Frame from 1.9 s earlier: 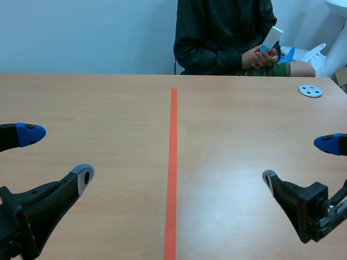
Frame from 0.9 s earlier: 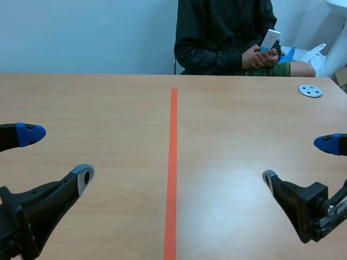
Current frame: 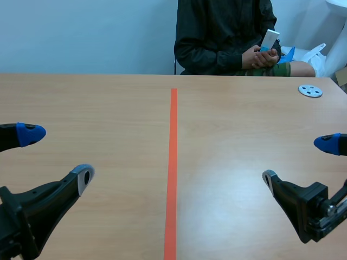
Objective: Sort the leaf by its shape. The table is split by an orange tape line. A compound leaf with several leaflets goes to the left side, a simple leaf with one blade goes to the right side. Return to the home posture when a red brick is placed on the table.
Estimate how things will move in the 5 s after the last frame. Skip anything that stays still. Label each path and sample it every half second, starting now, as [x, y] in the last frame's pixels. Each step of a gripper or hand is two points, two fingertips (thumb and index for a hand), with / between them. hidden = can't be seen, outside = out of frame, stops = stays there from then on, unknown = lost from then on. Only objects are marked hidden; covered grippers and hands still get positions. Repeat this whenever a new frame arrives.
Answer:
white card with narrow grass spike on blue brick: [268, 42] [267, 39] [251, 45] [202, 89] [166, 155] [167, 171] [169, 172] stops
hand on the left: [260, 47]/[267, 53] [259, 44]/[268, 49] [246, 52]/[254, 59] [207, 102]/[203, 110] [181, 168]/[158, 172] [193, 167]/[172, 170] [224, 119]/[211, 123] [256, 71]/[250, 76] [272, 47]/[272, 52] [274, 46]/[276, 51] [274, 46]/[277, 51]
hand on the right: [273, 50]/[264, 53] [273, 50]/[264, 53] [274, 49]/[264, 55] [276, 51]/[265, 58] [279, 55]/[267, 62] [280, 55]/[270, 62] [283, 52]/[279, 57] [286, 49]/[289, 53] outside outside outside
robot's left gripper: [39, 133]/[83, 164] [39, 133]/[83, 164] [39, 133]/[83, 164] [39, 133]/[83, 164] [39, 133]/[83, 164] [39, 133]/[83, 164] [41, 140]/[84, 171] [52, 146]/[91, 184] [83, 166]/[116, 201] [123, 170]/[151, 204] [149, 170]/[175, 204]

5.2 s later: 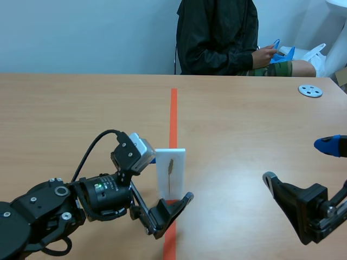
white card with narrow grass spike on blue brick: [170, 174] [171, 173] [171, 173] [175, 139] [85, 81] [28, 94] [3, 113] [9, 123] [19, 128] [29, 133] [30, 133]
white card with compound leaf on green brick: hidden hidden [289, 23] [282, 44] stops
hand on the right: outside outside [291, 15]/[296, 21] [297, 47]/[281, 48] [303, 42]/[297, 51] [301, 43]/[296, 55] [299, 46]/[295, 55] stops
robot's left gripper: [160, 158]/[187, 191] [164, 169]/[177, 185] [170, 176]/[170, 176] [176, 147]/[176, 148] [93, 87]/[93, 87] [33, 97]/[33, 97] [5, 113]/[5, 113] [13, 126]/[14, 126] [29, 134]/[31, 134] [17, 132]/[36, 131] [16, 116]/[37, 118]

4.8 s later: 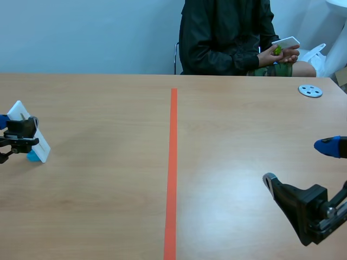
white card with compound leaf on green brick: [285, 44] [285, 44] [285, 44] [280, 35] [234, 75] [182, 146] [172, 171] stops
hand on the left: [277, 45]/[282, 54] [277, 46]/[282, 54] [277, 46]/[282, 54] [272, 40]/[280, 45] [227, 75]/[232, 88] [190, 145]/[173, 162] [188, 169]/[156, 180] [254, 70]/[249, 80] [271, 46]/[274, 54] stops
hand on the right: [299, 46]/[294, 56] [299, 46]/[294, 56] [299, 46]/[294, 56] [299, 46]/[294, 53] [298, 46]/[291, 52] [297, 49]/[289, 55] [295, 50]/[289, 55] [291, 49]/[284, 54] [281, 50]/[274, 60] [275, 51]/[267, 65] [275, 52]/[266, 65]
robot's left gripper: [9, 117]/[30, 118] outside/[24, 97] [21, 65]/[52, 75] [70, 119]/[109, 149] [76, 128]/[117, 156] [95, 139]/[136, 175] stops
robot's right gripper: [269, 180]/[315, 150] [269, 180]/[315, 150] [269, 180]/[315, 150] [269, 180]/[315, 150] [269, 180]/[315, 149] [269, 180]/[315, 150] [269, 180]/[315, 149] [269, 183]/[315, 151] [245, 167]/[285, 132] [211, 183]/[241, 150] [175, 193]/[203, 161]

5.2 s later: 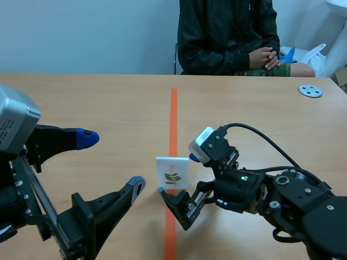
white card with compound leaf on green brick: [172, 173] [172, 173] [173, 173] [171, 174] [198, 133] [286, 114] [317, 120] [315, 128] [311, 136] [310, 138] [309, 140]
hand on the right: [275, 52]/[266, 66] [275, 52]/[266, 66] [275, 52]/[266, 66] [274, 52]/[265, 66] [274, 52]/[264, 67] [274, 52]/[264, 67] [298, 46]/[301, 53] outside outside outside [296, 36]/[301, 32]
robot's right gripper: [162, 191]/[191, 160] [158, 184]/[176, 164] [164, 183]/[175, 171] [171, 178]/[172, 176] [196, 137]/[198, 136] [282, 118]/[284, 117] [314, 124]/[316, 124] [315, 124]/[318, 124] [310, 136]/[312, 136] [303, 137]/[319, 137] [293, 109]/[323, 110]

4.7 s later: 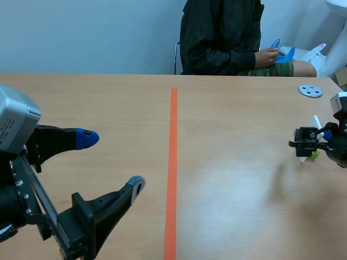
white card with ginkgo leaf on yellow brick: hidden [293, 43] [278, 29] [278, 29] [273, 29] [242, 33] [187, 122] [174, 174] [172, 182] stops
hand on the left: [278, 49]/[278, 54] [273, 47]/[277, 53] [266, 39]/[274, 43] [267, 37]/[278, 43] [259, 37]/[276, 41] [232, 40]/[245, 48] [191, 122]/[171, 143] [187, 166]/[146, 186] [193, 158]/[156, 166] [246, 64]/[244, 72] [263, 44]/[267, 51]
hand on the right: outside [296, 36]/[301, 32] [287, 30]/[290, 20] [287, 30]/[291, 21] [288, 32]/[289, 35] [274, 54]/[280, 60] [271, 62]/[277, 70] [271, 63]/[278, 71] [271, 63]/[277, 71] [275, 46]/[275, 55] [275, 44]/[272, 55]
robot's left gripper: [94, 139]/[135, 175] [94, 139]/[135, 175] [94, 139]/[135, 175] [94, 139]/[135, 175] [83, 134]/[127, 164] [83, 135]/[127, 165] [83, 135]/[127, 165] [83, 135]/[127, 165] [83, 135]/[127, 165] [83, 135]/[127, 165] [84, 144]/[124, 177]
robot's right gripper: [296, 131]/[321, 132] [298, 97]/[339, 94] [278, 93]/[324, 80] [252, 127]/[295, 106] [235, 147]/[275, 124] [236, 151]/[277, 127] [233, 154]/[274, 129] [232, 155]/[273, 130] [234, 152]/[277, 129] stops

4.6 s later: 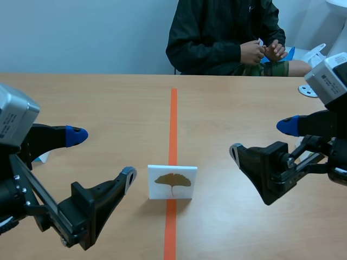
white card with ginkgo leaf on yellow brick: [172, 182] [172, 182] [172, 182] [172, 182] [172, 182] [173, 184] [171, 177] [141, 145] [84, 148] [46, 155] [36, 166]
hand on the left: [259, 42]/[265, 50] [264, 45]/[267, 52] [268, 48]/[270, 54] [272, 50]/[273, 55] stops
hand on the right: [276, 41]/[275, 51] [275, 45]/[272, 56] [274, 49]/[268, 60] [273, 51]/[266, 64] stops
robot's left gripper: [83, 136]/[127, 166] [86, 149]/[123, 181] [108, 167]/[138, 198] [138, 170]/[165, 202] [154, 164]/[180, 197] [168, 180]/[172, 185] [173, 181]/[174, 182] [138, 144]/[138, 144] [69, 154]/[69, 154] [38, 156]/[39, 156] [35, 164]/[35, 164]

